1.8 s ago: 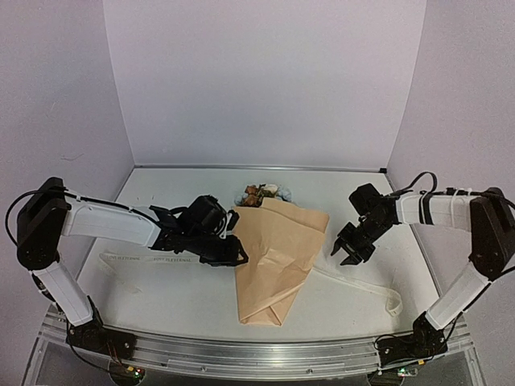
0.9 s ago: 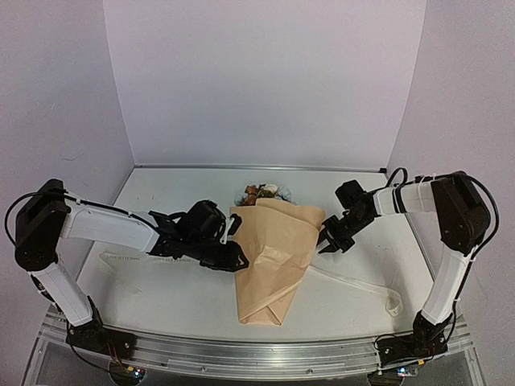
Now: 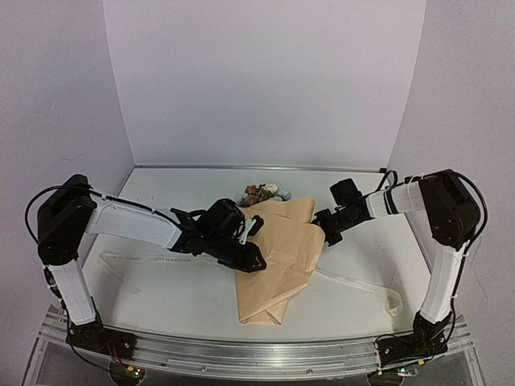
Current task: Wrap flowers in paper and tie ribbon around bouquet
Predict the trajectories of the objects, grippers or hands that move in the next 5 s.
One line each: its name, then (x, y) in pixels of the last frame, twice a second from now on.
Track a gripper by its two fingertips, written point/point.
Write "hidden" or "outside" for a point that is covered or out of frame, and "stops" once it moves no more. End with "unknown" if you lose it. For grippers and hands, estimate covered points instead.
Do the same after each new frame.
cream printed ribbon: (241, 269) (241, 269) (241, 269) (241, 268) (240, 267) (234, 264) stops
left gripper: (266, 266)/(264, 269) (270, 269)/(268, 271) (271, 268)/(269, 271) (272, 268)/(269, 271) (272, 268)/(269, 271) (273, 267)/(271, 271) (276, 266)/(273, 270) (287, 286)/(284, 289) (288, 302)/(285, 304) (287, 297)/(285, 299) (288, 288)/(285, 290)
right gripper: (311, 224)/(315, 238) (316, 232)/(322, 248) (370, 262)/(393, 277) (376, 269)/(389, 278) (381, 277)/(385, 280) (342, 253)/(344, 255) (315, 256)/(317, 258) (305, 255)/(308, 256) (303, 254)/(305, 256) (311, 253)/(314, 255) (322, 251)/(325, 253)

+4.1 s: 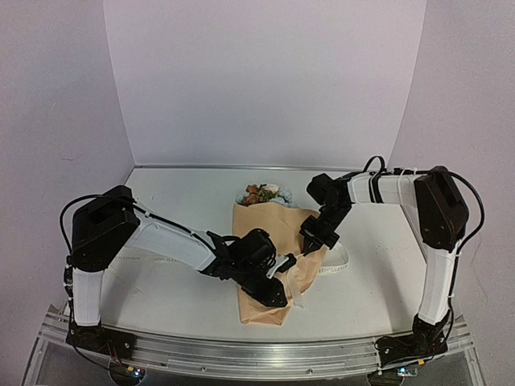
cream printed ribbon: (229, 264) (230, 264) (231, 264) (232, 264) (224, 260) (219, 258) stops
left gripper: (287, 304)/(284, 306) (288, 295)/(285, 298) (288, 286)/(285, 289) (288, 277)/(286, 280) (285, 270)/(283, 274) (230, 267)/(228, 269) (148, 266)/(144, 267) (98, 267)/(95, 268) (95, 263)/(92, 265) (98, 268)/(93, 269) (117, 248)/(112, 251)
right gripper: (303, 254)/(305, 256) (314, 252)/(316, 254) (325, 251)/(327, 253) (336, 249)/(338, 252) (291, 231)/(294, 234) (264, 225)/(267, 228) (251, 226)/(254, 229) (248, 226)/(251, 228) stops

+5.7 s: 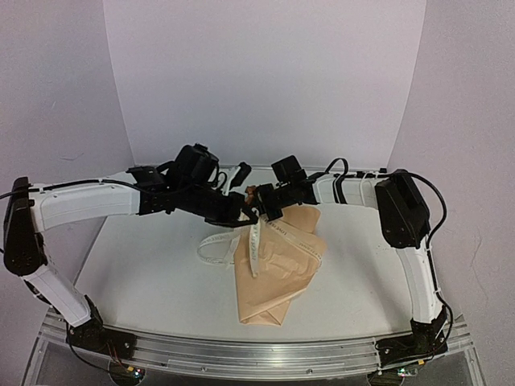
cream printed ribbon: (257, 244) (263, 248) (267, 251) (268, 250) (269, 246) (271, 246) stops
left gripper: (258, 220)/(256, 223) (279, 225)/(276, 229) (292, 230)/(290, 233) (295, 228)/(293, 231) (302, 218)/(301, 221) (305, 221)/(303, 224) (305, 224)/(303, 226) (288, 216)/(287, 219) (269, 207)/(267, 210) (256, 214)/(253, 217) (247, 224)/(244, 227)
right gripper: (246, 211)/(249, 214) (250, 214)/(252, 216) (257, 203)/(262, 212) (275, 181)/(285, 204) (296, 211)/(307, 228) (295, 237)/(307, 245) (295, 241)/(302, 246) (307, 250)/(312, 253) (322, 259)/(324, 262) (327, 263)/(329, 267) (328, 261)/(330, 264)

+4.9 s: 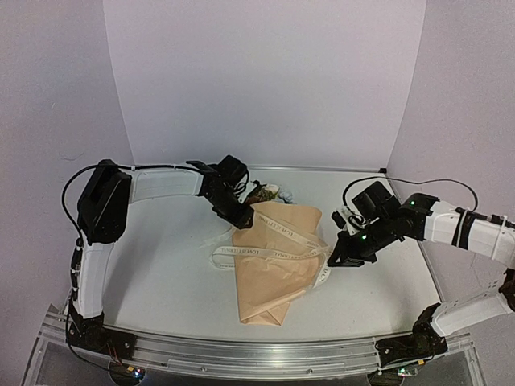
cream printed ribbon: (274, 248) (276, 247) (268, 237) (276, 252) (275, 259) (266, 256) (257, 247) (257, 252) stops
left gripper: (252, 225)/(249, 228) (234, 221)/(231, 223) (210, 207)/(207, 210) (198, 237)/(194, 239) (189, 251)/(185, 252) (189, 257)/(185, 259) stops
right gripper: (327, 263)/(329, 266) (331, 255)/(332, 258) (331, 227)/(332, 230) (357, 254)/(359, 257) (368, 258)/(370, 261) (329, 223)/(332, 225) (297, 184)/(299, 186) (300, 219)/(302, 221) (309, 221)/(311, 224) (311, 213)/(313, 215) (307, 204)/(310, 207)

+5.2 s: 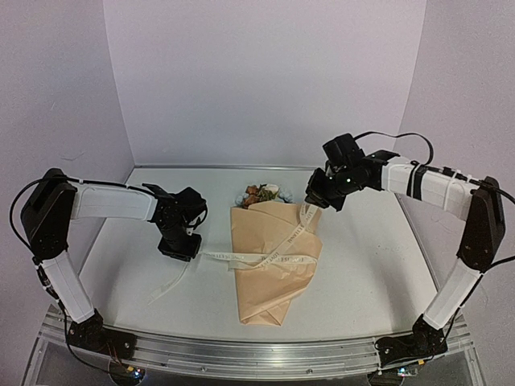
cream printed ribbon: (259, 251) (259, 252) (260, 253) (260, 255) (258, 258) (256, 261) (254, 264) (253, 266) stops
right gripper: (305, 200)/(307, 203) (307, 209)/(310, 211) (312, 217)/(315, 219) (316, 225)/(318, 227) (313, 231)/(317, 234) (311, 238)/(315, 240) (308, 245)/(313, 247) (301, 257)/(305, 259) (291, 268)/(297, 269) (286, 274)/(293, 274) (287, 279)/(294, 280)

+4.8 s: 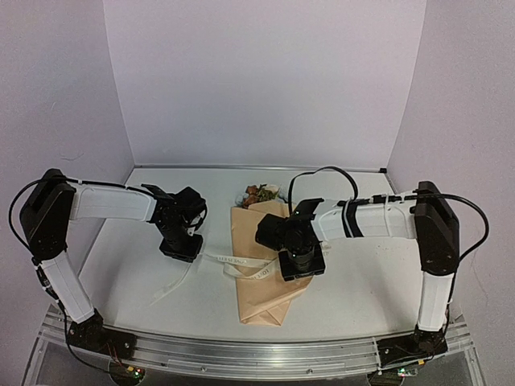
cream printed ribbon: (250, 267) (250, 267) (250, 267) (250, 267) (250, 267) (251, 266) (256, 265) (264, 263) (271, 262) stops
left gripper: (195, 260)/(191, 262) (194, 261)/(190, 263) (193, 261)/(189, 263) (192, 260)/(188, 261) (193, 258)/(189, 261) (191, 256)/(187, 259) (185, 253)/(181, 256) (177, 250)/(173, 252) (172, 250)/(168, 252) (167, 251)/(163, 253) (182, 241)/(177, 242)
right gripper: (286, 279)/(293, 280) (288, 279)/(296, 280) (291, 278)/(299, 279) (289, 275)/(297, 275) (286, 273)/(295, 274) (299, 281)/(304, 283) (324, 278)/(328, 280) (362, 263)/(366, 263) (390, 249)/(394, 250) (400, 255)/(404, 256) (385, 249)/(403, 256)

